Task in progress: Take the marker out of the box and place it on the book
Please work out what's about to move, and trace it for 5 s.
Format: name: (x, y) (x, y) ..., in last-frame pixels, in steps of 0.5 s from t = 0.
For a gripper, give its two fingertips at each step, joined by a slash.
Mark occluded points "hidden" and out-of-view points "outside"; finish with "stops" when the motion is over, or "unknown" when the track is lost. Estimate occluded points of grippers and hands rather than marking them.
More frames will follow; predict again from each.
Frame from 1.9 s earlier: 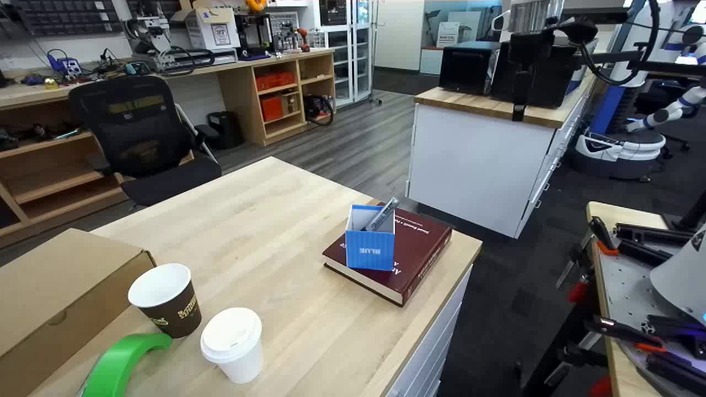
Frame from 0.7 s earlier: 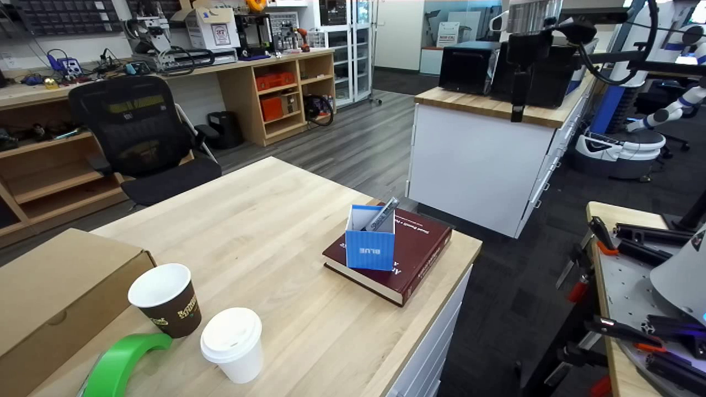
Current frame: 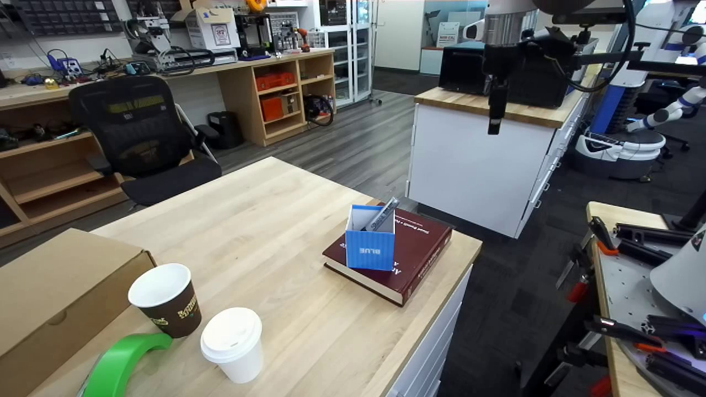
gripper: (493, 117)/(492, 133) (470, 126)/(470, 141) (448, 133)/(451, 151) (433, 143)/(438, 163) (433, 144)/(438, 164) (420, 159)/(423, 180) (406, 174)/(413, 196) (396, 183)/(404, 208) (395, 188)/(403, 213) stops

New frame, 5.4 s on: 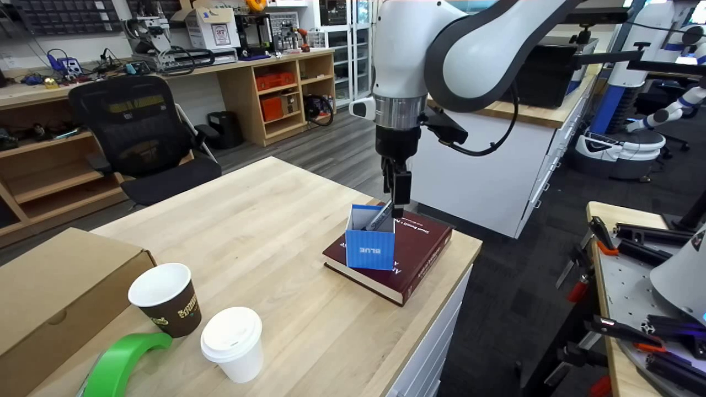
grey marker with black cap: (375, 221) (375, 220) (374, 215) (379, 205) (385, 182) (394, 173) (404, 177) (408, 198) (407, 208) (407, 216) (409, 223)
gripper: (388, 192)/(396, 215) (388, 199)/(392, 211) (388, 199)/(390, 205) (397, 185)/(400, 193) (406, 165)/(408, 172) (419, 152)/(418, 159) (426, 163)/(425, 169) (428, 185)/(428, 191) (425, 199)/(425, 206) (427, 209)/(427, 216) (430, 223)/(432, 233)

